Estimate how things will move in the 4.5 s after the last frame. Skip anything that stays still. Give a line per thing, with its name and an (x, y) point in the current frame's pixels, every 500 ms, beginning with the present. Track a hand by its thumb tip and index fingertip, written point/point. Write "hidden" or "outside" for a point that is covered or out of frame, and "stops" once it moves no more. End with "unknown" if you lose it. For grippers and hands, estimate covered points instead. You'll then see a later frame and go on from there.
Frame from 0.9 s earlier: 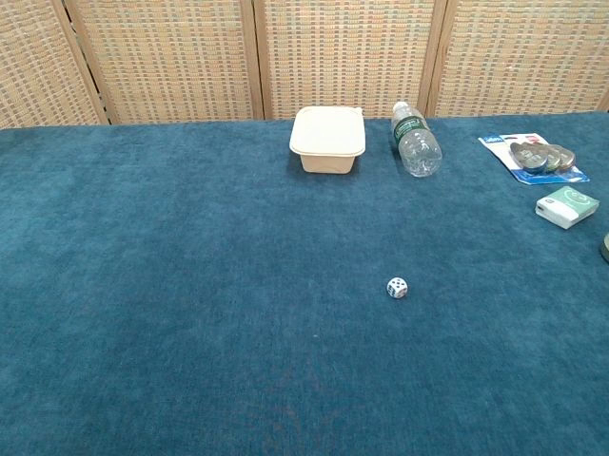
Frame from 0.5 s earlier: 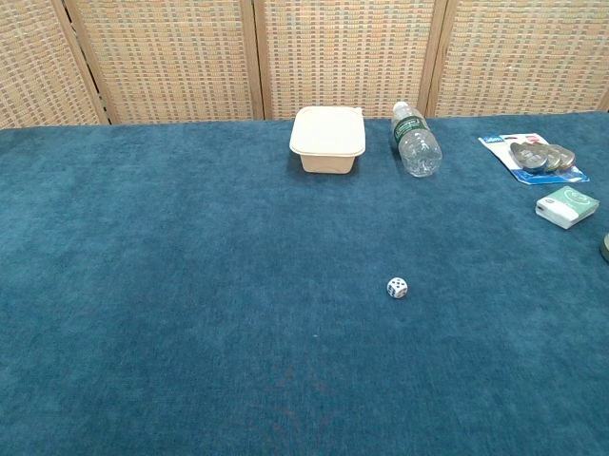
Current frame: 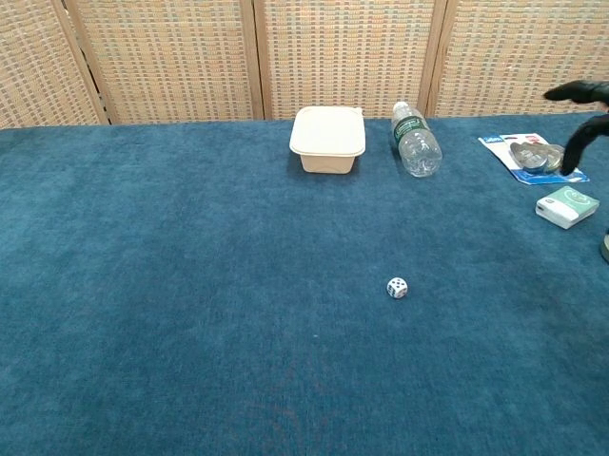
white die: (397, 288) (397, 288) (397, 288) (395, 289) (389, 276) (370, 229) (382, 152) (423, 181) (472, 242) (502, 256)
silver and black robot hand: (607, 232)/(565, 172) (477, 293)/(447, 263) (425, 299)/(403, 276) (401, 304)/(383, 280) (392, 289)/(380, 273) (372, 242)/(361, 227) (385, 161)/(364, 132) (411, 124)/(371, 49) outside outside

